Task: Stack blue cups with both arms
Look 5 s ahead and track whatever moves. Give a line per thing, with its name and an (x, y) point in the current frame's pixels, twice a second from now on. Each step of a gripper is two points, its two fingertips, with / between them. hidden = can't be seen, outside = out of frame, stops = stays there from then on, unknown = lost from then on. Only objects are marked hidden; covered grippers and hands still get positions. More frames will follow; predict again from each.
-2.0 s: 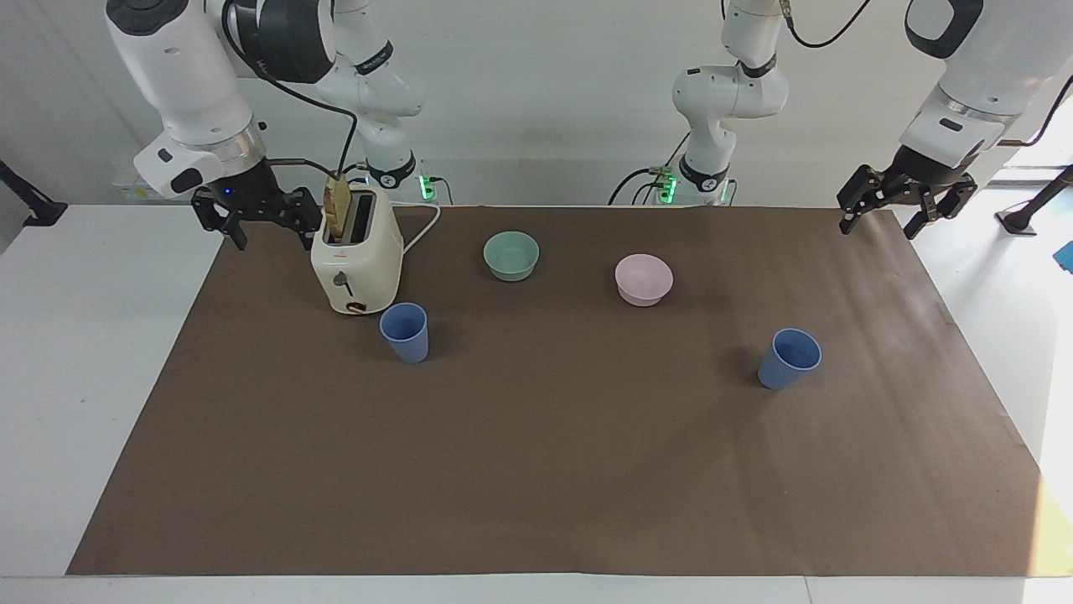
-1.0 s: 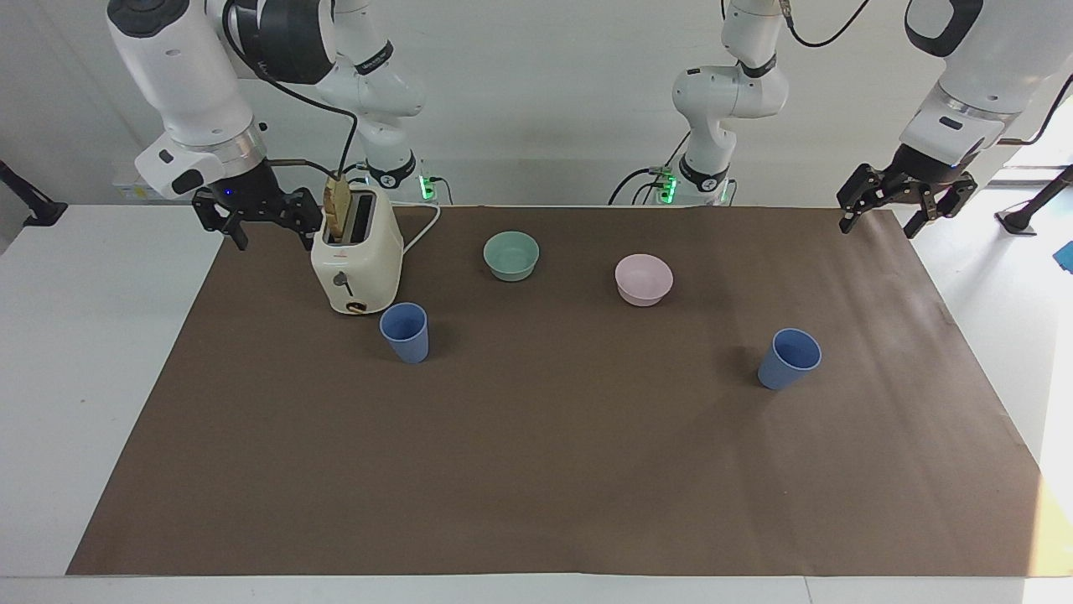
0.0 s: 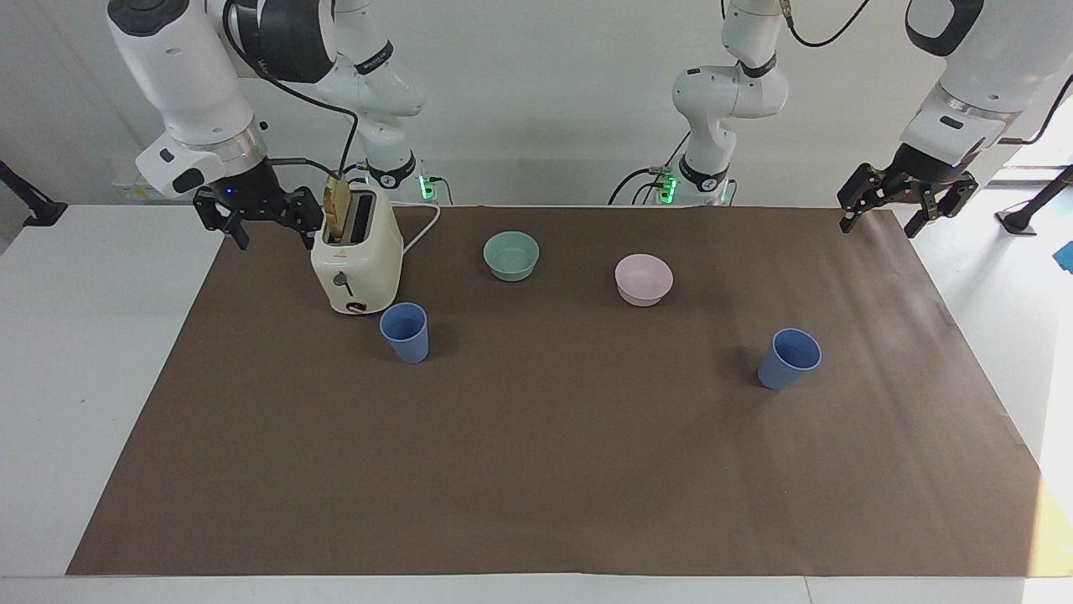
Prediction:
robot's left gripper: (848, 229)/(909, 233) (848, 229)/(909, 233) (848, 229)/(909, 233) (849, 229)/(909, 233) (849, 228)/(909, 232) (850, 228)/(910, 232) (850, 228)/(910, 232) (853, 227)/(914, 232) (848, 252)/(907, 256) (828, 300)/(883, 305) (809, 346)/(861, 350)

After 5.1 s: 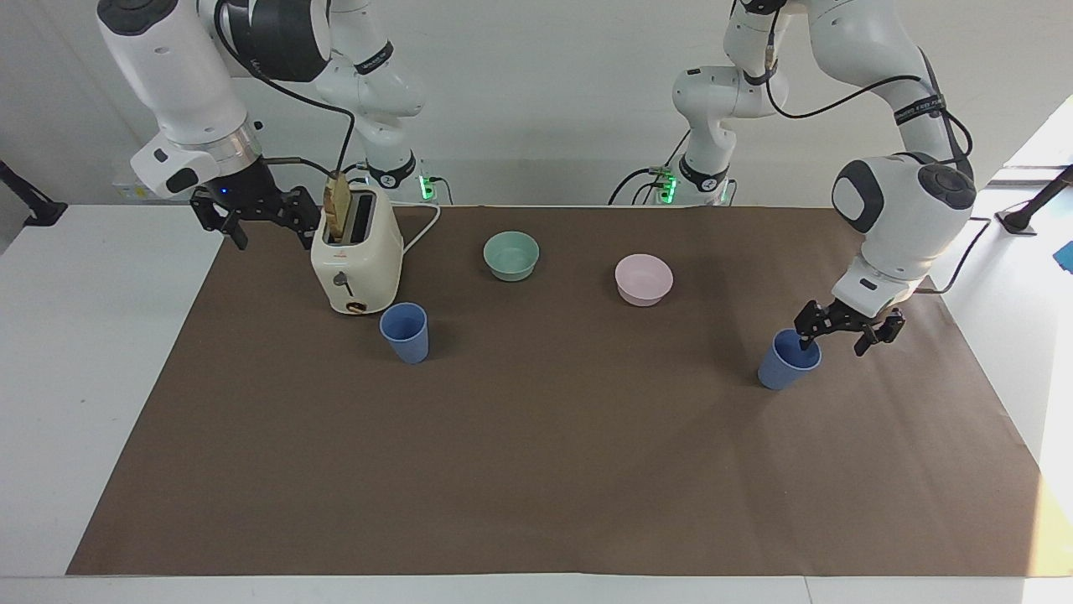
blue cup: (790, 359) (790, 359) (793, 361) (785, 354) (666, 344) (619, 338) (600, 332) stops
robot's left gripper: (806, 348)/(857, 353) (797, 356)/(840, 359) (815, 360)/(818, 360) (799, 354)/(801, 354) (690, 344)/(693, 344) (622, 331)/(625, 331) (602, 327)/(631, 327) (618, 318)/(664, 319) (719, 272)/(772, 277) (801, 239)/(861, 246) (822, 228)/(882, 236)
robot's right gripper: (246, 245)/(306, 245) (246, 245)/(306, 245) (246, 245)/(306, 245) (246, 245)/(306, 245) (246, 245)/(306, 245) (246, 245)/(306, 245) (246, 245)/(306, 245) (286, 294)/(341, 291) (345, 324)/(394, 320) (353, 330)/(400, 325) (376, 331)/(392, 329)

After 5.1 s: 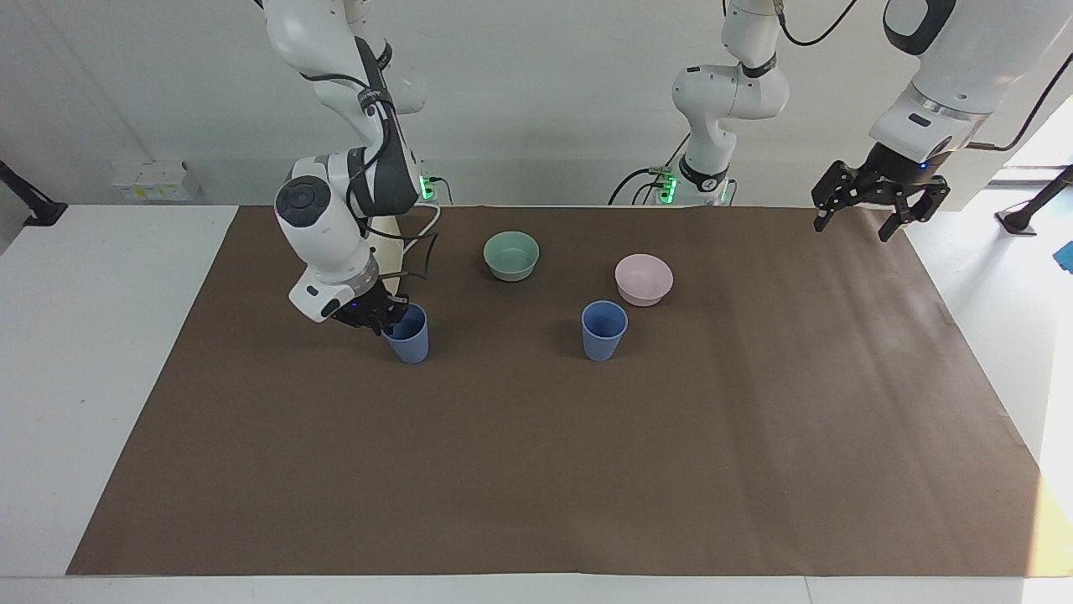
blue cup: (404, 332) (430, 338) (483, 309) (532, 289) (560, 288) (601, 291) (606, 295) (608, 314) (607, 321) stops
robot's right gripper: (378, 331)/(390, 330) (407, 333)/(409, 333) (458, 300)/(461, 300) (522, 274)/(524, 274) (558, 270)/(561, 270) (577, 282)/(580, 282) (583, 285)/(585, 285) (586, 303)/(588, 303) (577, 309)/(598, 308) (521, 296)/(574, 297) (405, 257)/(466, 258)

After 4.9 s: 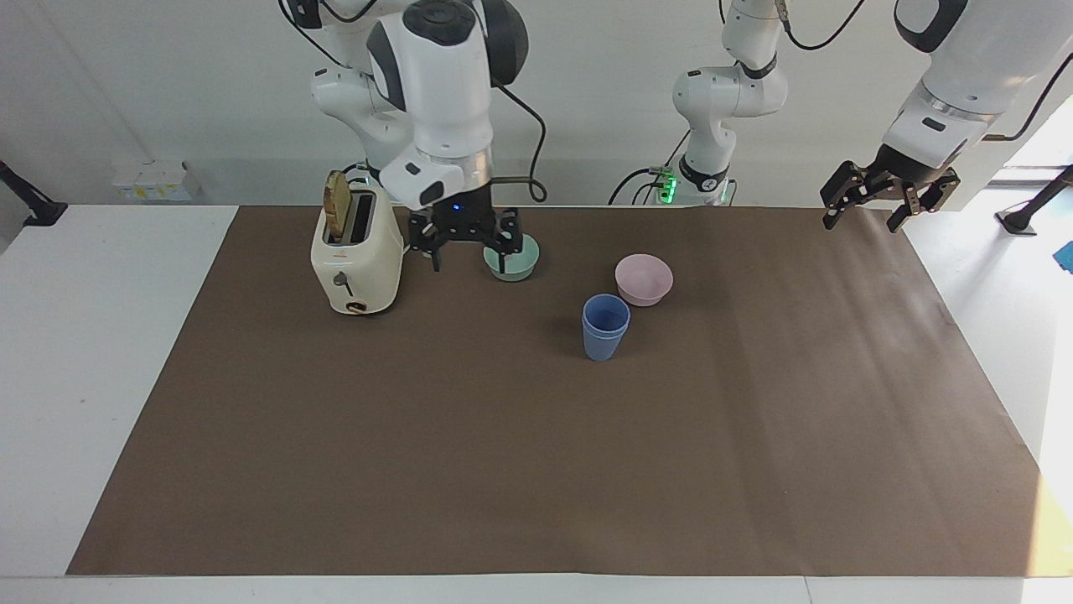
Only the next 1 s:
robot's right gripper: (446, 269)/(504, 271) (337, 234)/(401, 235) (281, 248)/(343, 248)

